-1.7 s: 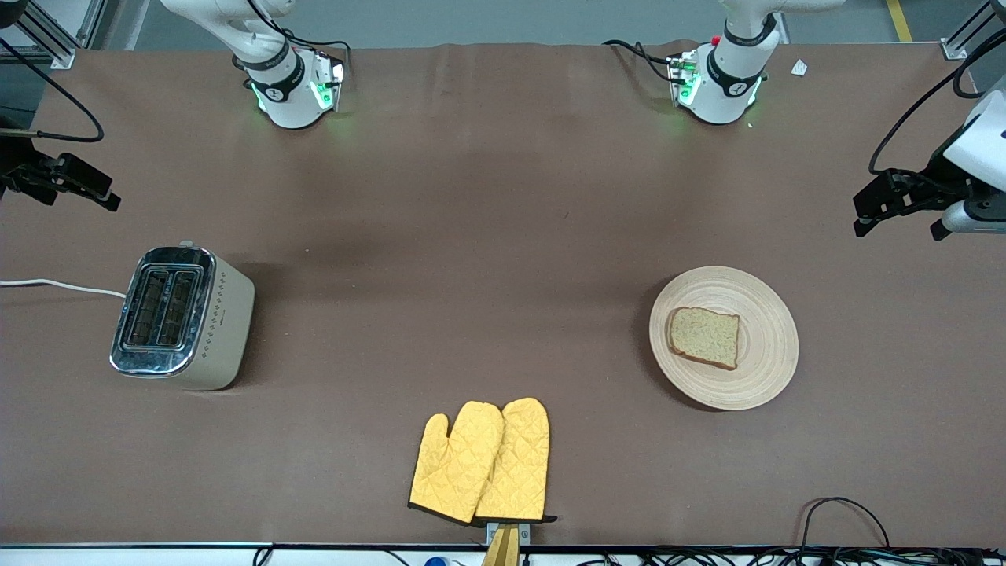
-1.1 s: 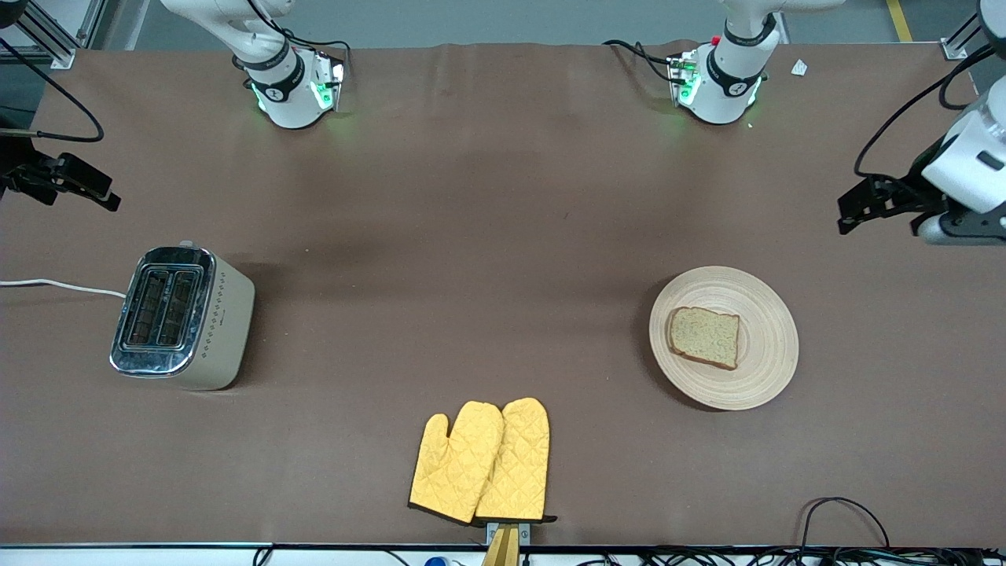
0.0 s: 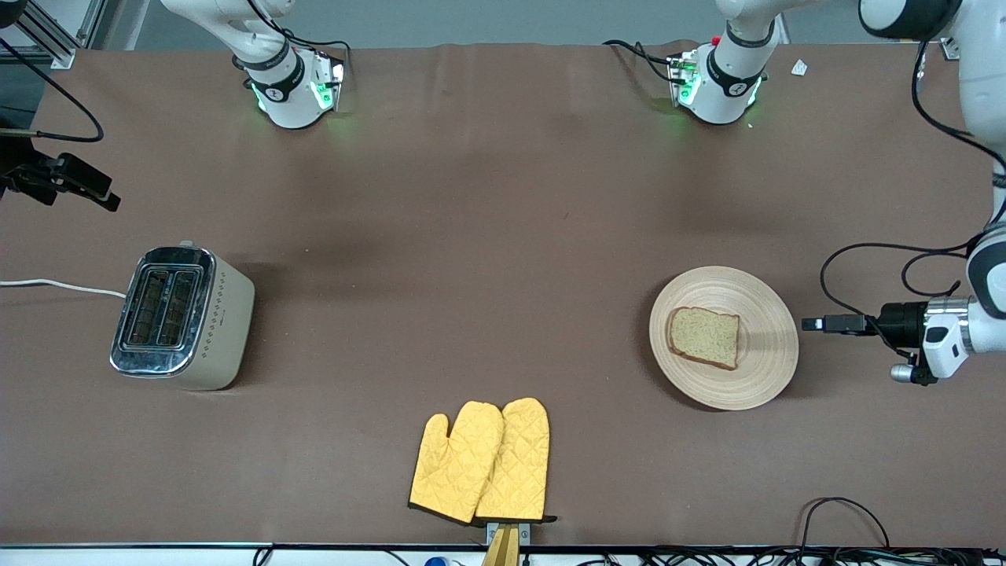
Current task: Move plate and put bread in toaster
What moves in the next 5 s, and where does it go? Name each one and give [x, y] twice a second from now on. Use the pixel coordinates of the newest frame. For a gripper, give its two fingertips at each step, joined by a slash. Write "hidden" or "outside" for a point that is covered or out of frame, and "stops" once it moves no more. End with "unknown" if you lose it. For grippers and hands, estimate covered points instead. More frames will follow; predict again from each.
round wooden plate: [723, 338] [723, 338] [721, 338] [638, 340] [556, 342] [451, 320] [392, 299] stops
slice of bread: [704, 336] [704, 336] [702, 337] [620, 339] [538, 342] [436, 320] [380, 298] stops
robot's left gripper: [803, 325]/[822, 328] [784, 339]/[799, 344] [779, 343]/[784, 346] [776, 348]/[778, 350] [668, 353]/[670, 354] [490, 334]/[492, 335] [444, 306]/[447, 307] [454, 319]/[472, 326] [580, 345]/[607, 359] [702, 358]/[746, 385] [805, 310]/[871, 340]
robot's right gripper: [57, 201]/[115, 206] [57, 201]/[115, 206] [57, 201]/[115, 206] [57, 205]/[116, 211] [98, 232]/[153, 236] [175, 287]/[225, 290] [249, 306]/[291, 314] [297, 286]/[334, 299] [335, 280]/[368, 292] [339, 280]/[365, 289] [345, 279]/[368, 287]

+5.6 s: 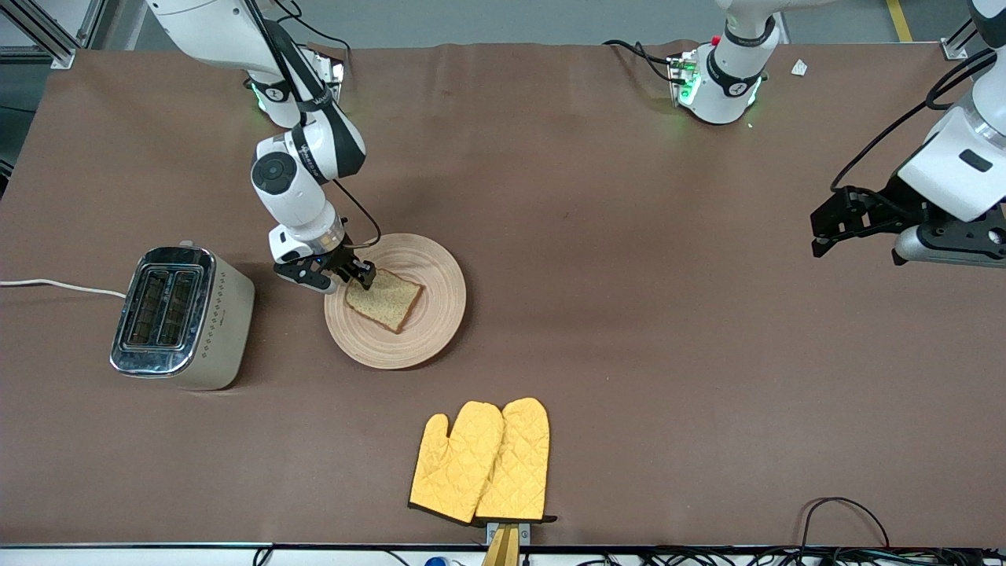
slice of bread: [383, 299] [383, 299] [383, 299] [383, 299] [383, 299] [367, 292] [313, 282] [236, 280] [178, 292] [156, 301] [160, 307]
robot's left gripper: [818, 250]/[892, 258] [818, 242]/[881, 241] [827, 237]/[895, 239] [828, 236]/[898, 240] [823, 235]/[893, 240] [815, 232]/[885, 238] [823, 233]/[893, 239] [823, 233]/[893, 239] [828, 236]/[898, 241] [829, 237]/[899, 241] [829, 225]/[899, 229]
robot's right gripper: [348, 280]/[367, 287] [346, 280]/[365, 286] [350, 282]/[362, 286] [352, 284]/[360, 287] [355, 286]/[357, 286] [351, 282]/[352, 282] [287, 262]/[289, 262] [201, 269]/[203, 269] [108, 280]/[111, 281] [102, 292]/[105, 292] [109, 299]/[112, 299]

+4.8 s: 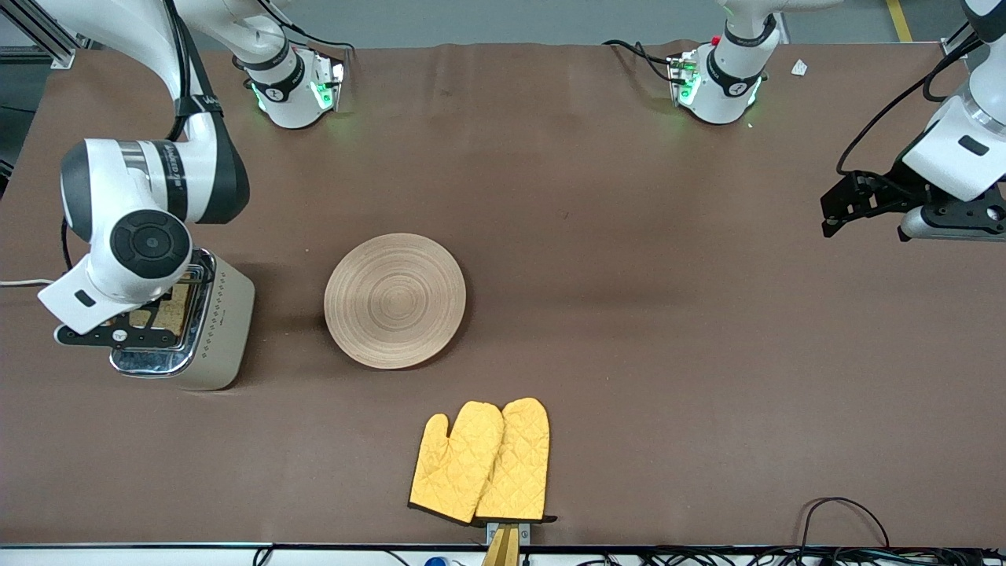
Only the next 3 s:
robot's right gripper: [110, 297]/[112, 297] [112, 299]/[114, 300] [137, 307]/[141, 307] [121, 310]/[169, 314] [80, 287]/[149, 303] [11, 229]/[70, 247] [46, 212]/[100, 226]

